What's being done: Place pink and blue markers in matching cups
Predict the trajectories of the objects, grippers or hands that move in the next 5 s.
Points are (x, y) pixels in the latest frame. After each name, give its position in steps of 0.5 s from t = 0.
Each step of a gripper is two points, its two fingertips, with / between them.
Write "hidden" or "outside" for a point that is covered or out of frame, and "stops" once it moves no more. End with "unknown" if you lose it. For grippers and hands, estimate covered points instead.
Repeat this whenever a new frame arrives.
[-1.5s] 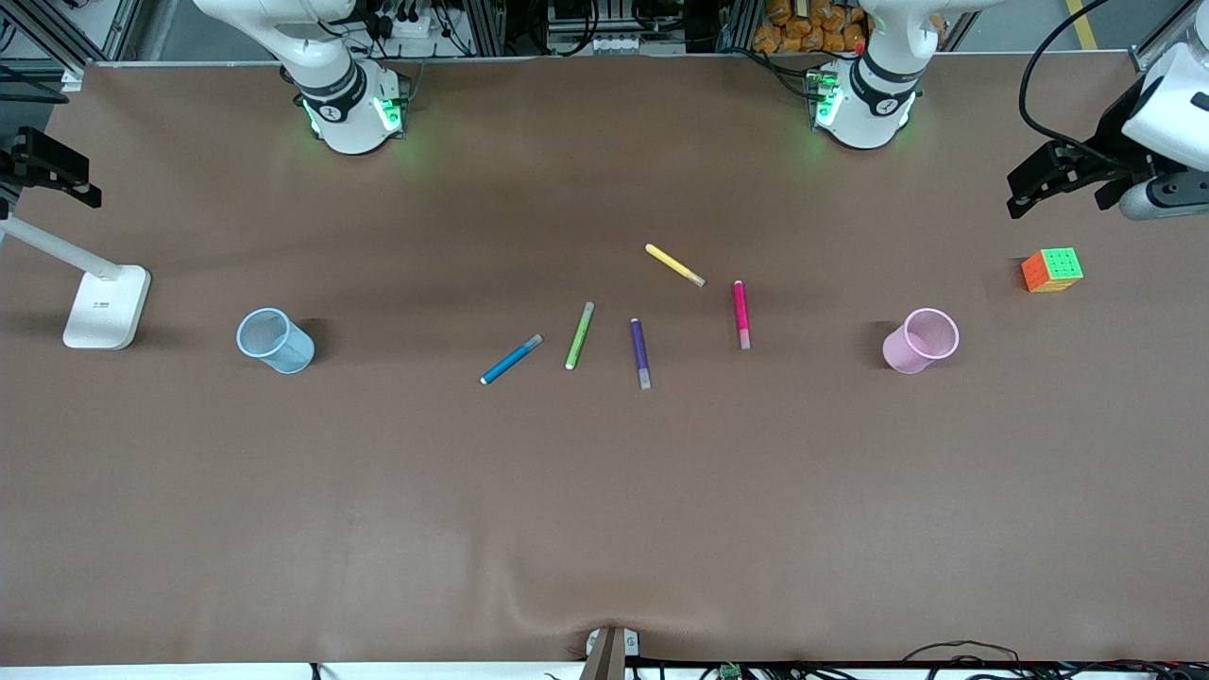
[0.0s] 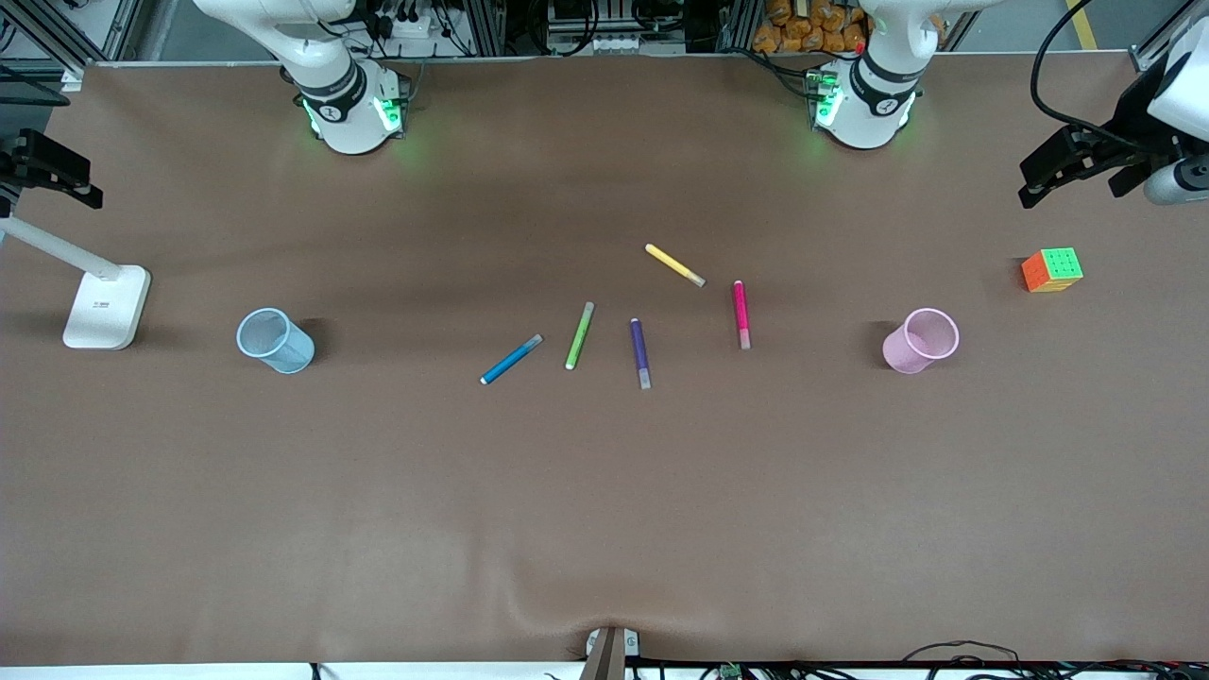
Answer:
robot's left gripper: (1029, 206)/(1113, 194) (1032, 208)/(1115, 196) (1028, 207)/(1111, 195) (1015, 213)/(1098, 202) (977, 227)/(1056, 220) (885, 243)/(959, 236) (801, 246)/(869, 234) (771, 259)/(833, 248) (752, 265)/(811, 254) (744, 287)/(798, 276) (742, 290)/(796, 279)
robot's right gripper: (12, 211)/(98, 202) (13, 212)/(98, 203) (13, 212)/(98, 204) (14, 214)/(99, 205) (13, 214)/(97, 206) (6, 215)/(89, 208) (18, 224)/(99, 216) (41, 243)/(118, 235) (78, 271)/(149, 263) (96, 257)/(164, 255) (129, 242)/(195, 251)

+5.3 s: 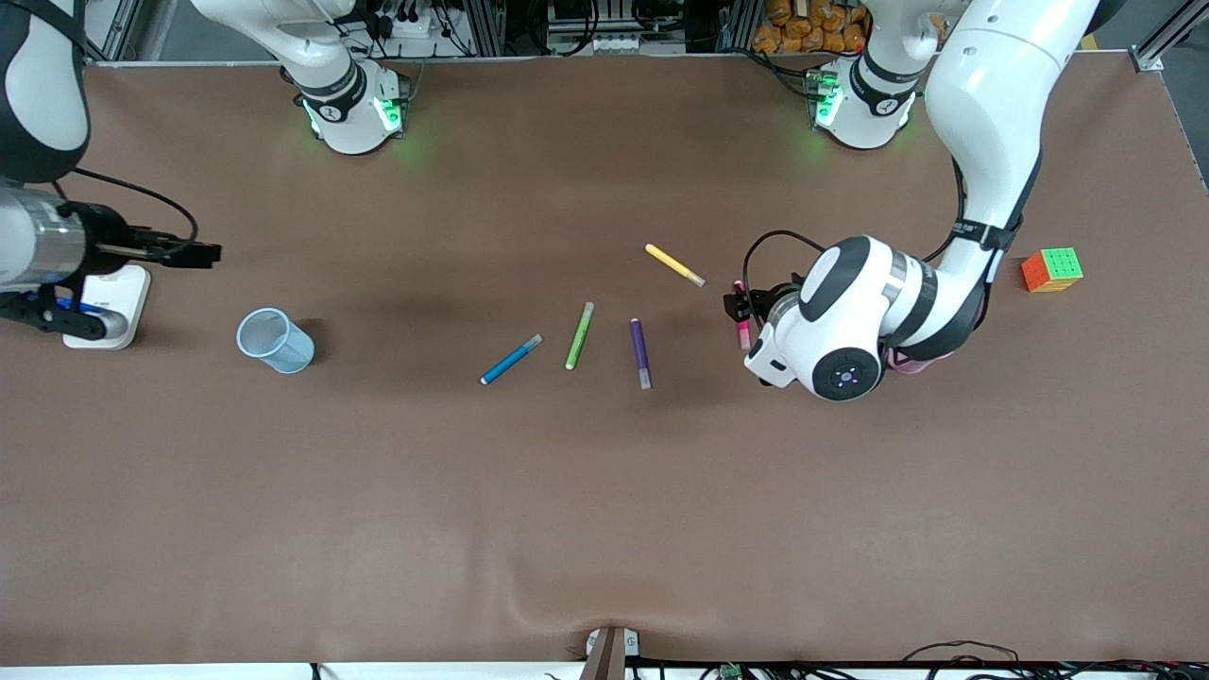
pink marker: (741, 314) (741, 314) (741, 314) (741, 314) (741, 314) (742, 314) (741, 314) (744, 317) (781, 322) (822, 328) (863, 332)
robot's left gripper: (740, 291)/(793, 280) (732, 303)/(782, 292) (728, 312)/(778, 302) (726, 320)/(774, 310) (731, 336)/(775, 326) (733, 332)/(766, 325) (743, 329)/(751, 327) (745, 332)/(753, 330) (770, 339)/(779, 337) (816, 341)/(825, 339) (869, 342)/(879, 340)
robot's right gripper: (151, 236)/(216, 251) (201, 230)/(261, 251) (217, 232)/(274, 256) (237, 245)/(290, 272) (276, 254)/(325, 282) (342, 260)/(386, 295) (432, 287)/(472, 321) (469, 314)/(503, 348) (488, 326)/(520, 359) (507, 328)/(537, 360) (513, 330)/(537, 356)

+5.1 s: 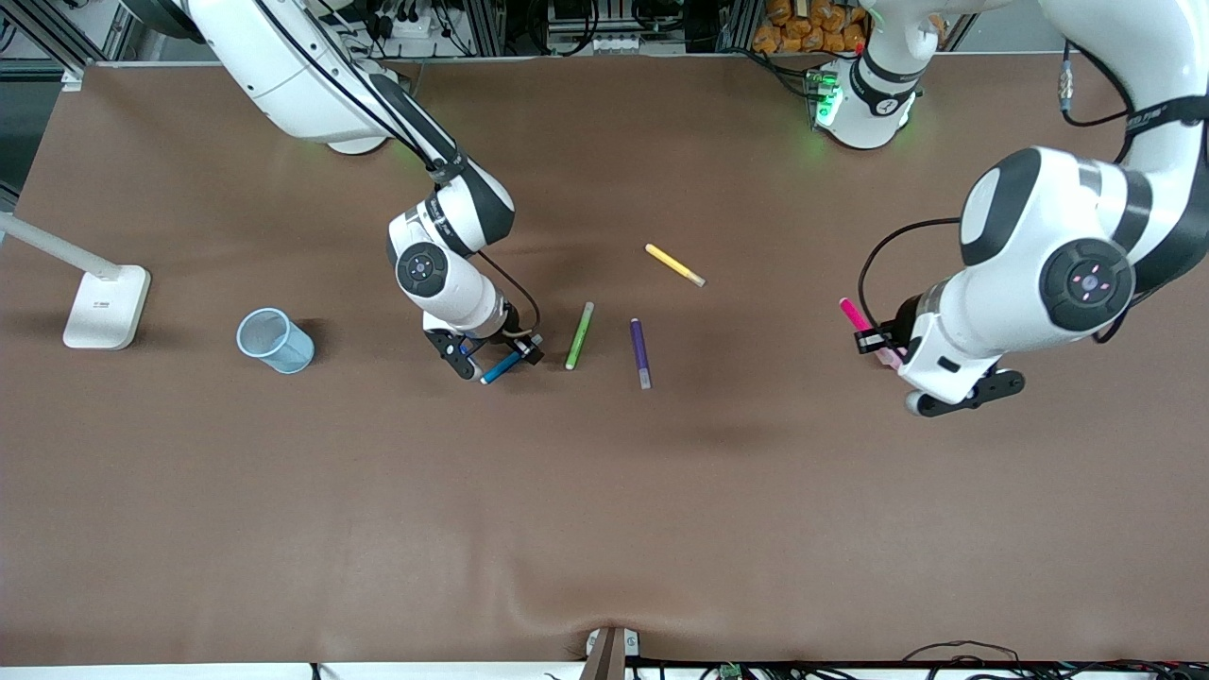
pink marker: (867, 332) (934, 321) (968, 314) (964, 322) (959, 331) (955, 337) (954, 340) (952, 338) stops
blue marker: (510, 359) (510, 359) (512, 363) (467, 356) (421, 348) (362, 332) (292, 306) (266, 298) (267, 301) (270, 312) (274, 323)
robot's left gripper: (872, 342)/(882, 339) (943, 331)/(953, 328) (977, 323)/(987, 320) (991, 326)/(1000, 323) (978, 336)/(987, 333) (962, 344)/(970, 341) (963, 346)/(971, 342) (963, 343)/(971, 340) (959, 339)/(967, 336) stops
robot's right gripper: (514, 331)/(537, 356) (523, 337)/(539, 355) (531, 344)/(536, 350) (515, 336)/(521, 342) (470, 327)/(476, 335) (362, 303)/(370, 310) (294, 277)/(302, 282) (271, 270)/(278, 275) (269, 273)/(275, 278) (267, 284)/(274, 289) (272, 292)/(278, 297)

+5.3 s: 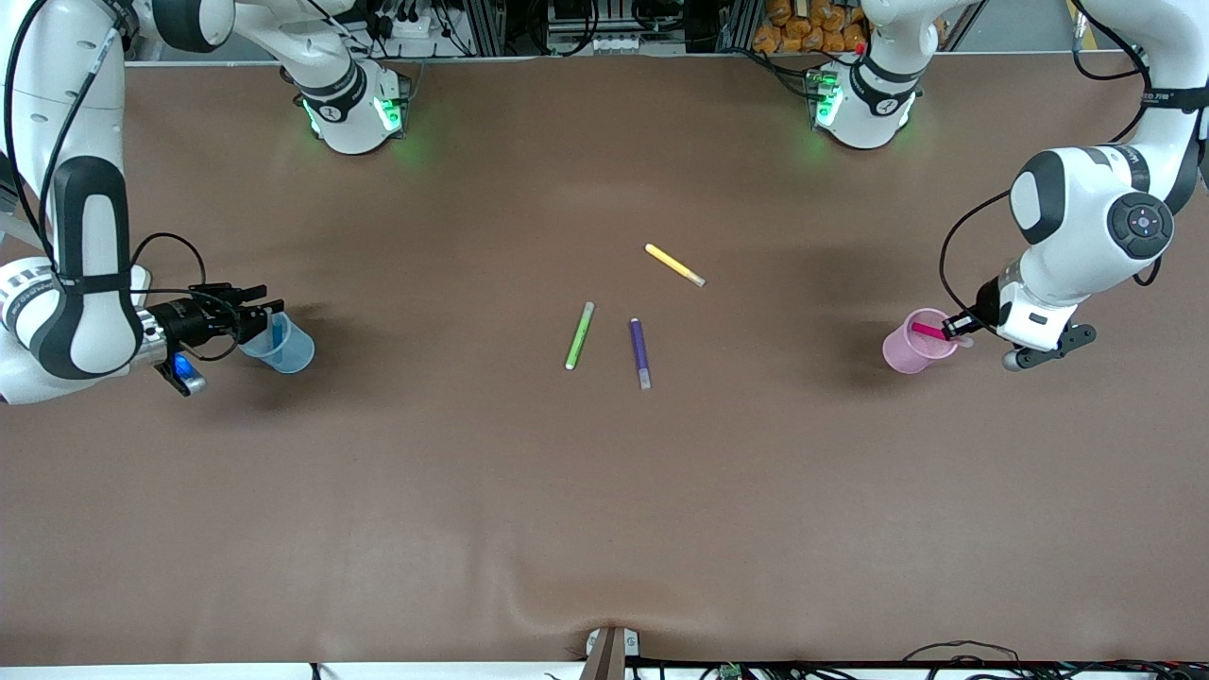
robot's left gripper: (951, 337)/(958, 334) (935, 342)/(971, 327) (931, 344)/(976, 325) (956, 317)/(1009, 296) (1015, 298)/(1078, 276) (1061, 275)/(1133, 256) (1075, 267)/(1151, 248) (1059, 255)/(1138, 239) (1036, 213)/(1118, 200) (1046, 187)/(1127, 172) (1049, 202)/(1129, 189)
robot's right gripper: (266, 290)/(282, 303) (251, 289)/(283, 315) (236, 307)/(271, 330) (226, 317)/(267, 325) (152, 288)/(200, 284) (90, 253)/(162, 240) (44, 219)/(121, 208) (44, 204)/(118, 197) (50, 202)/(124, 196) stops

